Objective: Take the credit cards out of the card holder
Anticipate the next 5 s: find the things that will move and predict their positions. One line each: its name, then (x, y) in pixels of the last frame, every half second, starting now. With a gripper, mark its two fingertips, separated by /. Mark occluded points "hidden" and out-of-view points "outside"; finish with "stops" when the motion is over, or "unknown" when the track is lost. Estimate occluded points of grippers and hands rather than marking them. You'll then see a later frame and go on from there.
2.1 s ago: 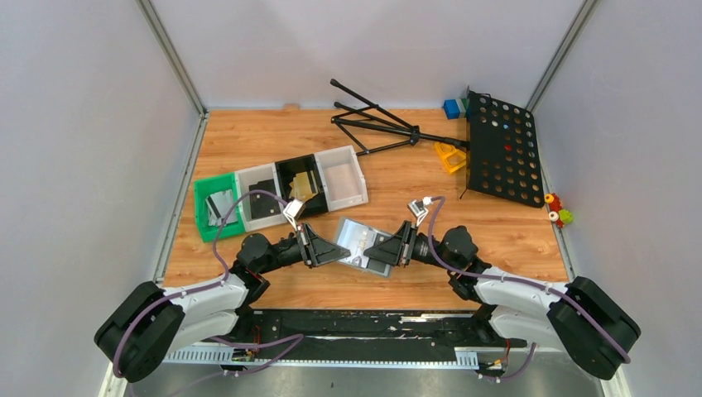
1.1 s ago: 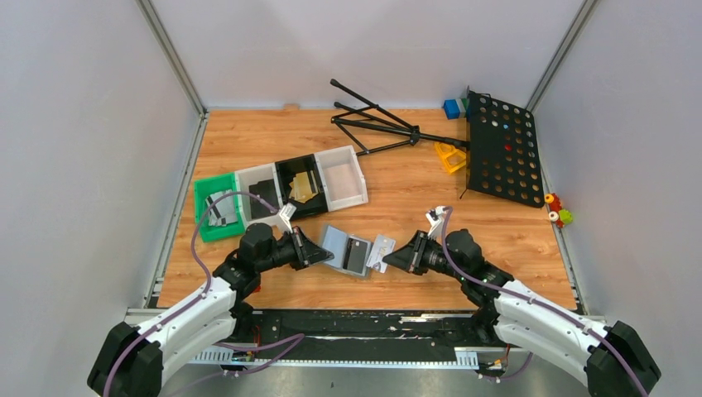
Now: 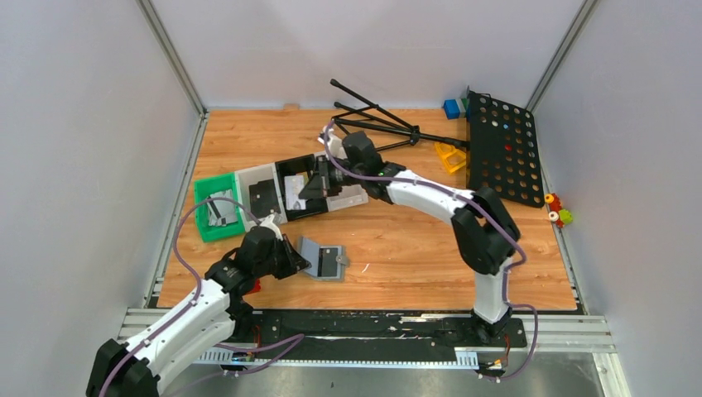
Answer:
grey card holder: (321, 260) (316, 255) (311, 251) (306, 255) (305, 255) (312, 254) (314, 251) (314, 251) (315, 251) (317, 251) (332, 255)
silver credit card: (295, 192) (256, 179) (233, 187) (227, 199) (223, 205) (222, 207) (222, 207) (222, 207) (242, 210) (295, 184) (307, 178)
black credit card: (329, 261) (323, 257) (319, 255) (313, 258) (312, 260) (318, 257) (321, 255) (321, 254) (322, 255) (324, 256) (341, 259)
row of green, white and black bins: (281, 193) (281, 193) (281, 193) (281, 193) (281, 193) (281, 193) (281, 193) (283, 193) (305, 199) (355, 184) (366, 180)
robot's left gripper: (308, 264)/(308, 264) (304, 258)/(304, 258) (299, 256)/(299, 256) (294, 257)/(294, 257) (293, 259)/(293, 259) (299, 257)/(299, 257) (302, 254)/(302, 254) (302, 254)/(302, 254) (302, 255)/(302, 255) (305, 255)/(305, 255) (319, 257)/(319, 257)
robot's right gripper: (301, 195)/(301, 195) (264, 179)/(265, 179) (236, 187)/(237, 187) (232, 196)/(233, 196) (229, 197)/(234, 196) (264, 178)/(279, 175) (338, 175)/(363, 170) (361, 181)/(370, 179) (385, 194)/(389, 193) (442, 188)/(449, 189) (419, 179)/(441, 183)

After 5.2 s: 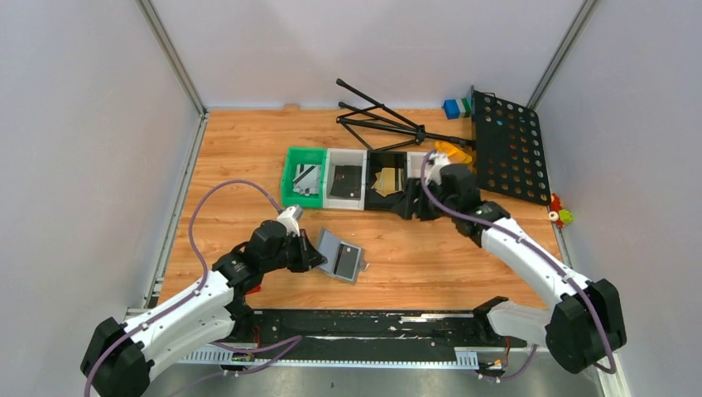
grey card holder: (339, 257) (353, 246) (363, 239) (366, 245) (374, 253) (366, 249) (360, 250) (357, 251) (358, 253) (367, 254) (378, 257)
black credit card: (348, 261) (364, 252) (376, 243) (380, 248) (386, 254) (378, 250) (372, 251) (370, 252) (367, 252) (361, 254) (353, 247)
robot's left gripper: (325, 259)/(325, 259) (340, 253)/(340, 253) (347, 243)/(347, 243) (338, 248)/(347, 246) (326, 247)/(334, 248) (352, 252)/(354, 252) (358, 255)/(360, 255) (361, 254)/(362, 254) (360, 254)/(360, 254) (354, 256)/(354, 256) (346, 255)/(346, 255)
robot's right gripper: (393, 209)/(409, 208) (371, 256)/(392, 254) (375, 253)/(385, 253) (377, 253)/(378, 253) (385, 261)/(386, 261) (376, 256)/(376, 256) (371, 257)/(372, 257) (367, 257)/(367, 257) (369, 258)/(369, 258) (378, 261)/(379, 260) (387, 262)/(387, 262)

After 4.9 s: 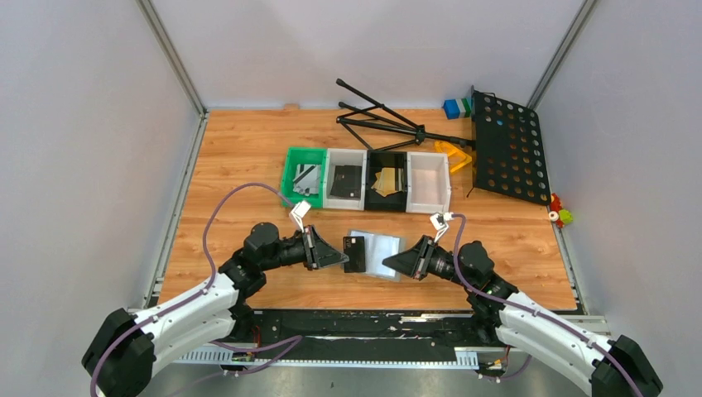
grey card holder: (375, 254) (387, 264) (391, 262) (393, 259) (393, 259) (392, 259) (390, 257) (389, 256) (386, 256) stops
black credit card: (354, 254) (349, 217) (351, 185) stops
robot's left gripper: (348, 256)/(348, 256) (343, 219)/(343, 219) (349, 183)/(349, 183) (349, 176)/(349, 176) (338, 179)/(346, 179) (309, 172)/(336, 176) (297, 222)/(321, 224) (315, 238)/(332, 241) (325, 244)/(338, 247) (332, 252)/(343, 255) (341, 254)/(350, 254)
robot's right gripper: (383, 261)/(384, 261) (396, 271)/(397, 272) (397, 267)/(398, 267) (399, 265)/(400, 265) (399, 267)/(400, 267) (398, 266)/(399, 266) (397, 264)/(398, 264) (396, 264)/(397, 264) (394, 263)/(394, 263) stops

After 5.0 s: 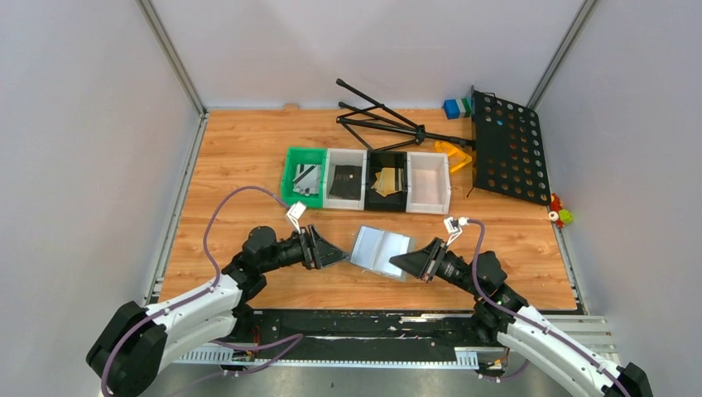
grey card holder: (382, 253) (375, 257) (373, 258) (369, 260) (357, 270) stops
robot's left gripper: (341, 254)/(349, 254) (350, 256)/(355, 255) (352, 252)/(352, 252) (350, 255)/(350, 255) (338, 266)/(338, 266) stops
robot's right gripper: (390, 260)/(390, 260) (385, 263)/(386, 263) (385, 265)/(385, 265) (382, 264)/(383, 264) (386, 266)/(395, 266) (370, 271)/(373, 271) (368, 278)/(369, 278) (369, 278)/(370, 278) (360, 281)/(361, 281) stops

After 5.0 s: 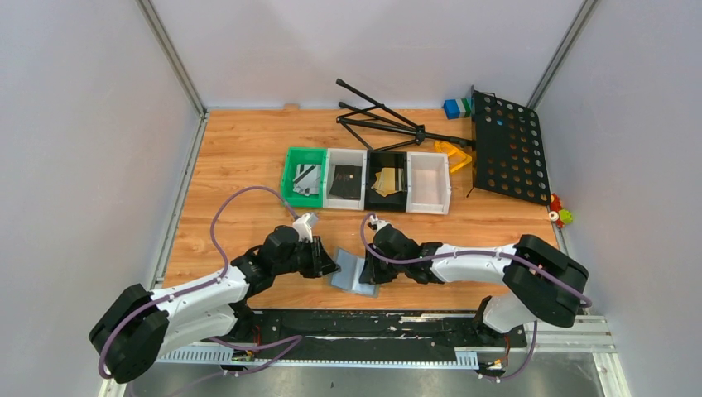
robot's right gripper: (360, 280)/(362, 280) (359, 280)/(361, 280) (355, 280)/(367, 280) (349, 276)/(369, 276) (349, 276)/(368, 276) (345, 273)/(364, 274) (360, 277)/(369, 278) (362, 275)/(371, 276) (355, 275)/(375, 275) (339, 268)/(357, 268) (338, 269)/(353, 269)

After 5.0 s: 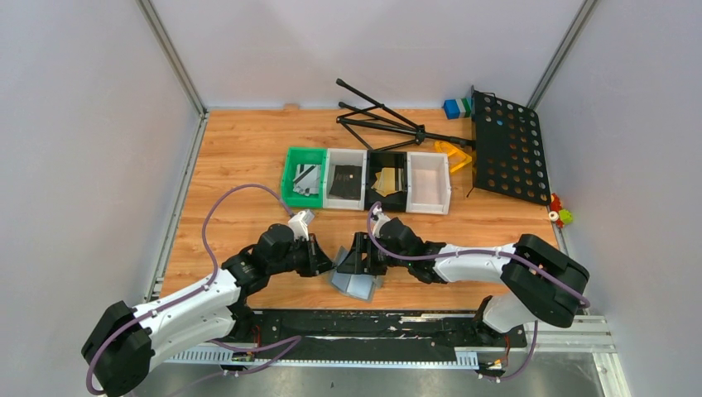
robot's right gripper: (338, 269)/(353, 269) (338, 271)/(352, 271) (340, 271)/(353, 271) (353, 273)/(361, 274) (362, 271)/(371, 271) (353, 265)/(361, 264) (350, 273)/(356, 273) (355, 275)/(356, 275) (356, 276)/(356, 276) (358, 279)/(359, 279) (361, 272)/(367, 273)

